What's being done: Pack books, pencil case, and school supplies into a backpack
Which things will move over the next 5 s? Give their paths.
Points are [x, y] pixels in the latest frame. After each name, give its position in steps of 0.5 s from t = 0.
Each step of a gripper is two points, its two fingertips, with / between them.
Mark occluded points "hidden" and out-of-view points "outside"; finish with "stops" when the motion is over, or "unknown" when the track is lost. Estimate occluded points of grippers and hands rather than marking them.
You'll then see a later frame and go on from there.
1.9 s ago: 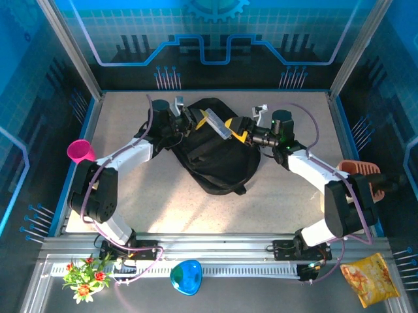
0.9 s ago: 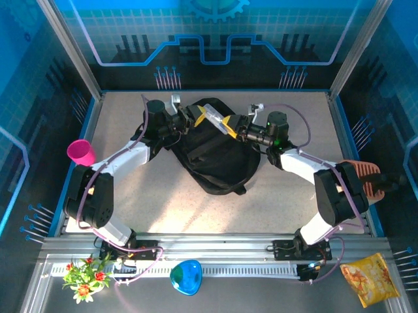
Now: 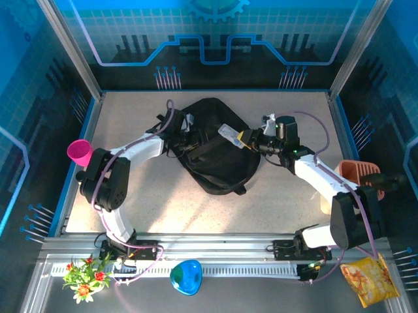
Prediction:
clear plastic pencil case: [233, 136] [228, 141] [229, 149] [230, 147] [225, 137] [227, 148] [227, 151] [227, 151] [223, 149] [218, 145] [218, 145]
left gripper: [201, 141]/[199, 145] [209, 150]/[207, 154] [210, 152]/[208, 156] [202, 141]/[200, 144] [206, 148]/[204, 152] [208, 148]/[207, 151] [211, 148]/[209, 151] [211, 147]/[209, 149] [210, 147]/[208, 149] [207, 146]/[205, 148] [200, 139]/[198, 143]
right gripper: [237, 136]/[238, 140] [232, 140]/[233, 144] [233, 147]/[233, 149] [234, 145]/[234, 147] [228, 135]/[228, 138] [230, 145]/[230, 148] [231, 149]/[231, 151] [231, 149]/[231, 151] [228, 146]/[228, 149] [222, 141]/[223, 145] [224, 141]/[232, 149]

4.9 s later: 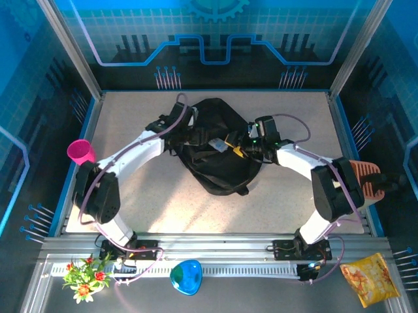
left gripper: [202, 138]/[201, 142] [191, 142]/[186, 149] [179, 146]/[172, 155] [172, 148]/[162, 160] [168, 149]/[157, 164] [167, 150]/[154, 167] [168, 151]/[154, 169] [178, 149]/[169, 163] [191, 147]/[186, 154] [193, 148]/[191, 151] [192, 149]/[191, 151]
right gripper: [225, 141]/[233, 149] [221, 141]/[226, 147] [217, 140]/[218, 144] [207, 144]/[209, 148] [195, 150]/[197, 156] [191, 153]/[193, 159] [193, 155]/[195, 158] [194, 155]/[195, 157] [194, 155]/[196, 157] [203, 150]/[204, 152] [217, 141]/[219, 143]

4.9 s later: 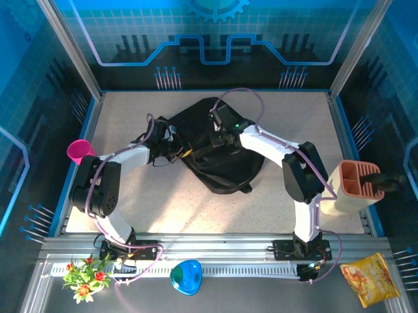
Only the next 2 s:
left gripper: [192, 149]/[191, 152] [191, 147]/[190, 149] [175, 134]/[160, 140] [154, 148]/[125, 153] [155, 146]/[123, 148]
right gripper: [214, 143]/[216, 145] [231, 132]/[233, 134] [257, 130]/[282, 131] [280, 152]/[309, 153] [278, 147]/[309, 149]

